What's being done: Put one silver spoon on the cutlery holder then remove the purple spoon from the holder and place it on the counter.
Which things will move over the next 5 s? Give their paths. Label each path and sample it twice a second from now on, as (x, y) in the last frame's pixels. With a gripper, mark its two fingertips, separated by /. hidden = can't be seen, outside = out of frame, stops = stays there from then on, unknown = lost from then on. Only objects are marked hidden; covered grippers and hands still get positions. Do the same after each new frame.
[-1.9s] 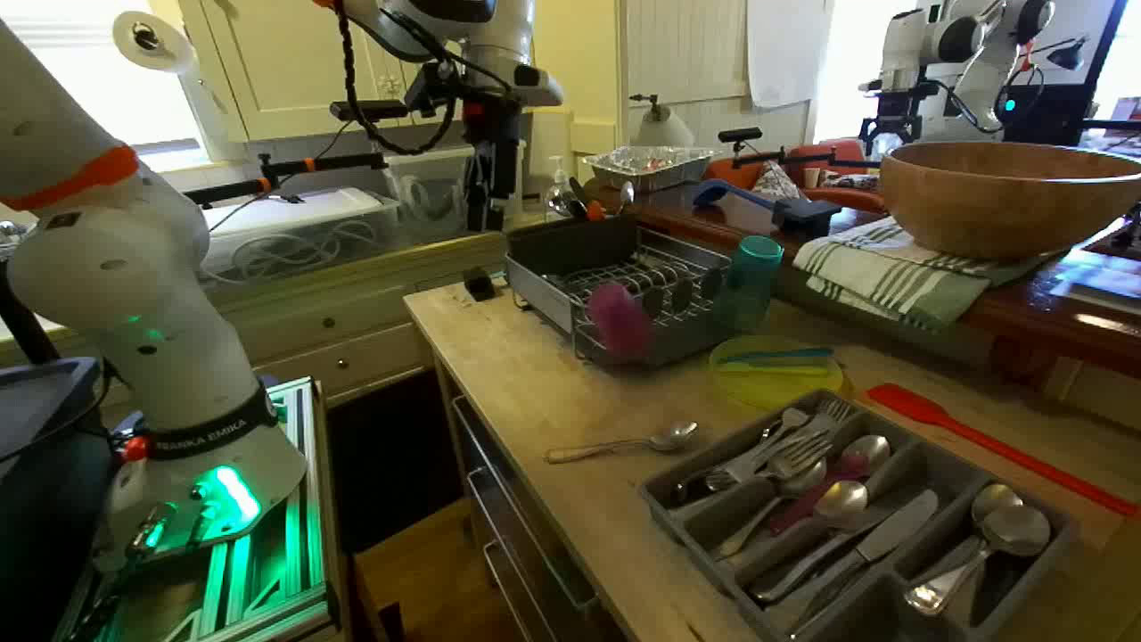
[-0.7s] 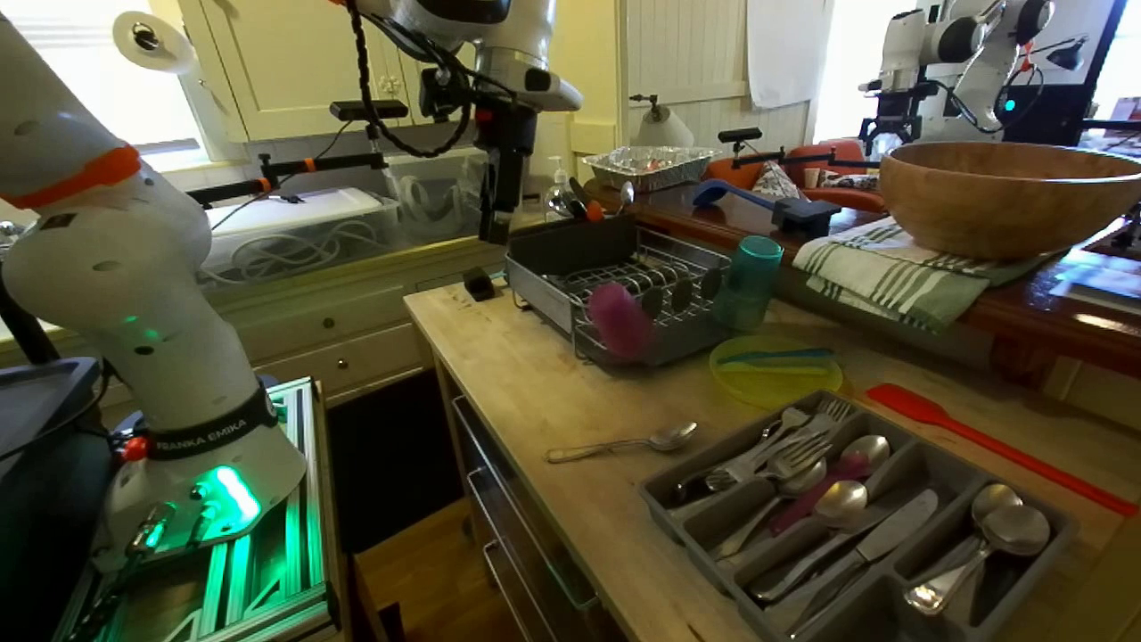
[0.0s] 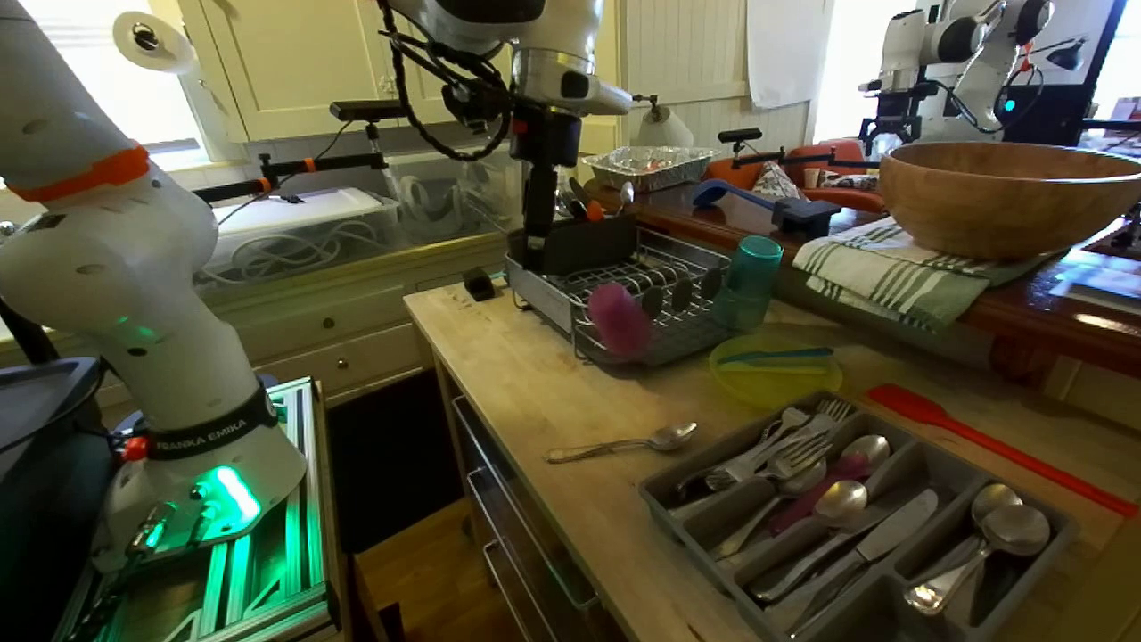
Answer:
gripper: (533, 271)/(531, 260) (582, 280)/(583, 265) (604, 285)/(604, 268) (608, 288)/(610, 271) (618, 363)/(626, 331) (623, 391)/(634, 355) (605, 408)/(618, 370) (602, 438)/(618, 394) (612, 457)/(628, 409) (621, 452)/(629, 425) (627, 443)/(628, 438)

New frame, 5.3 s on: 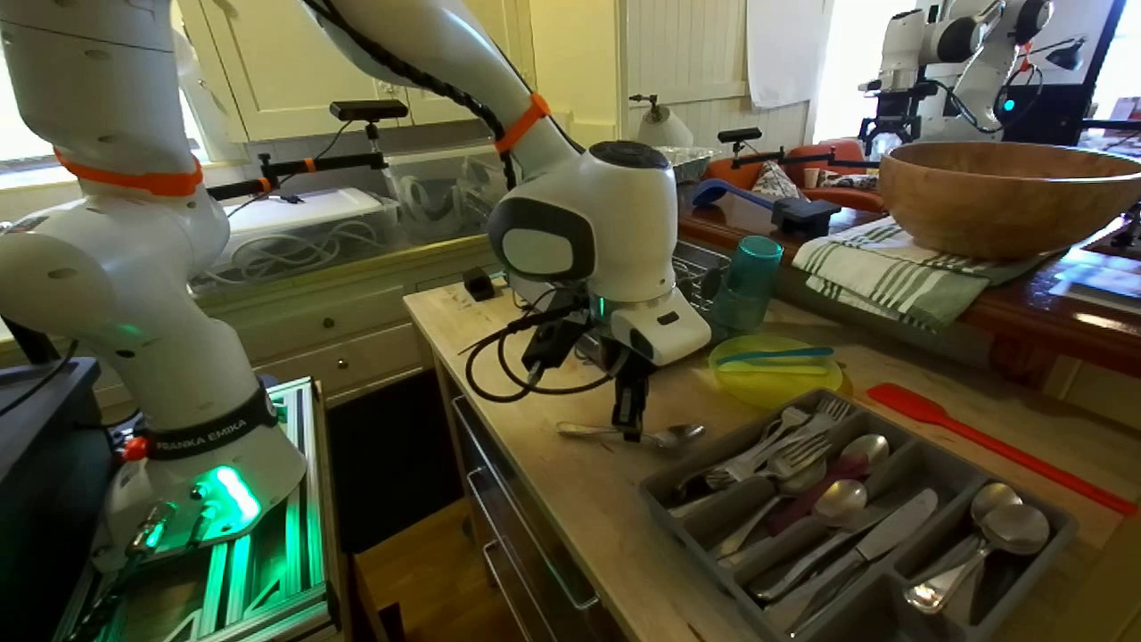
silver spoon: (636, 435) (670, 404) (718, 396) (758, 425) (786, 430) (814, 435) (826, 446) (825, 463) (824, 479) stops
gripper: (632, 440)/(632, 435) (663, 411)/(663, 406) (714, 404)/(712, 399) (759, 441)/(756, 437) (812, 448)/(807, 443) (833, 444)/(826, 441) (841, 445)/(834, 443) (824, 460)/(809, 455) (854, 444)/(801, 427) (832, 481)/(777, 444) (825, 498)/(780, 451)

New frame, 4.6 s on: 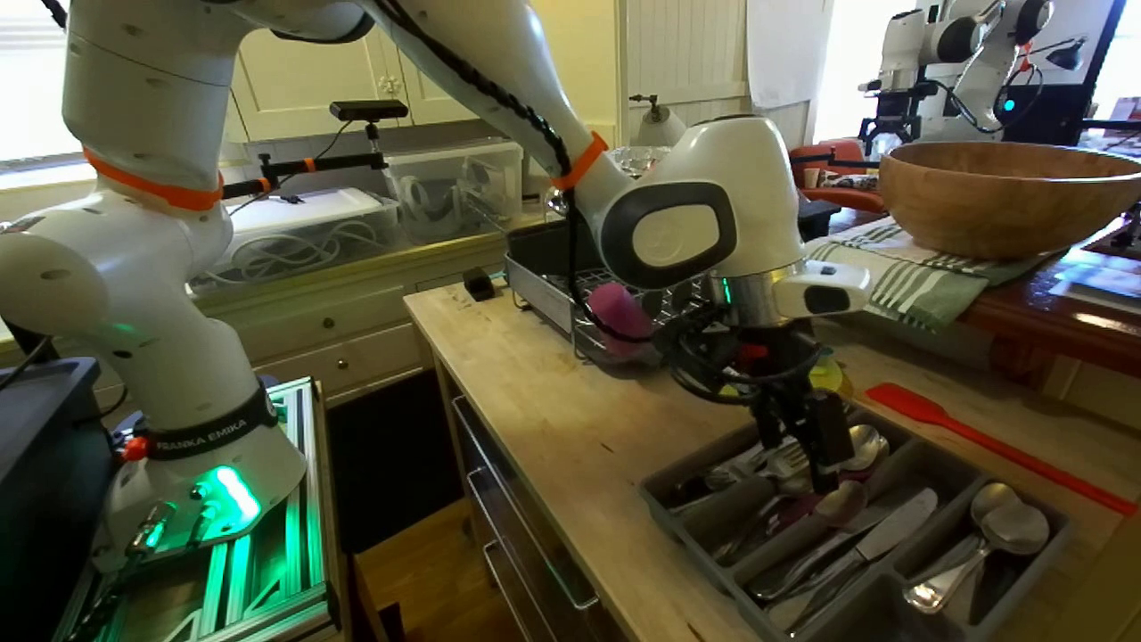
purple plastic spoon: (820, 490) (820, 490) (820, 492) (820, 493) (823, 491) (832, 482) (850, 467) (889, 427) (838, 379) (720, 358) (645, 383)
gripper: (827, 490)/(774, 450) (824, 500)/(781, 451) (847, 511)/(808, 454) (835, 525)/(800, 467) (833, 529)/(809, 488) (831, 510)/(821, 493) (829, 487)/(823, 478) (872, 449)/(867, 443) (825, 395)/(821, 391) (699, 372)/(696, 368) (630, 395)/(628, 391)

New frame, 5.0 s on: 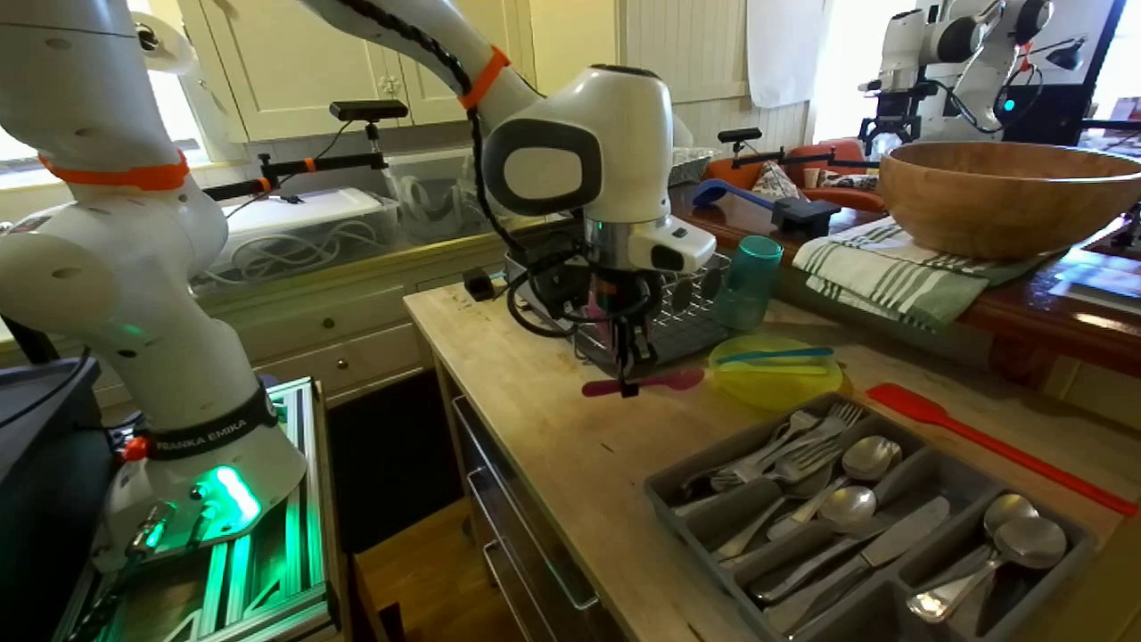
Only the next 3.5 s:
purple plastic spoon: (645, 383) (644, 409) (654, 429) (652, 450) stops
gripper: (630, 395)/(628, 391) (624, 421)/(620, 413) (638, 444)/(624, 415) (639, 442)/(620, 398) (640, 437)/(624, 393) (655, 425)/(637, 381) (666, 401)/(643, 360) (664, 361)/(640, 324)

